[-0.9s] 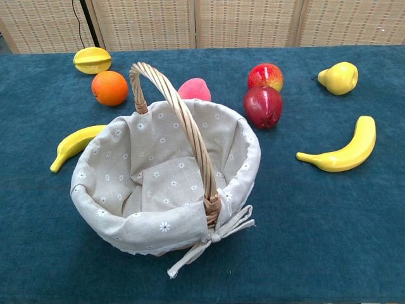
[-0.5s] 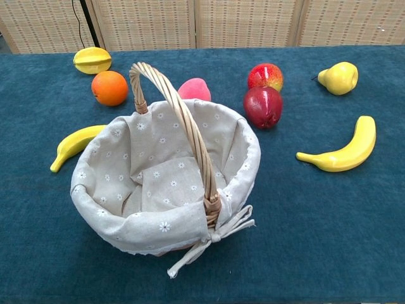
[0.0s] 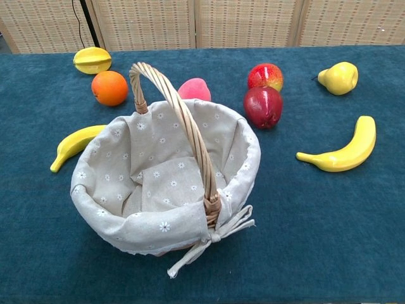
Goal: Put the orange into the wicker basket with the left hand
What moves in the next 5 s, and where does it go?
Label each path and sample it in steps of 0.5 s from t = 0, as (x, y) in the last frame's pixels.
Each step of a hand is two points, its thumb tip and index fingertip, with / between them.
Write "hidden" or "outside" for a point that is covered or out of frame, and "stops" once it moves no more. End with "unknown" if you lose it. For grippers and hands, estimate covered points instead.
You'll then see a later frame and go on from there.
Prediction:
orange: (109, 88) (109, 88) (109, 88) (109, 88) (107, 92) (98, 83) (55, 50) (3, 39) (85, 68) (84, 60) (85, 81)
left robot hand: outside (46, 117)/(65, 42) (62, 106)/(78, 38) (86, 104)/(99, 46) (106, 113)/(115, 69) (107, 106)/(113, 73) (71, 82)/(79, 40) (23, 83)/(37, 28) (104, 108)/(120, 59) (106, 103)/(122, 49) (107, 128)/(127, 70)

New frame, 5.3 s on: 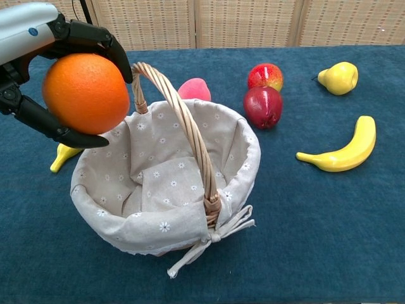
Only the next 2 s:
orange: (86, 94) (118, 143) (208, 181) (195, 188) (193, 189)
left robot hand: (108, 143)/(130, 82) (96, 177)/(151, 87) (28, 172)/(92, 41) outside outside

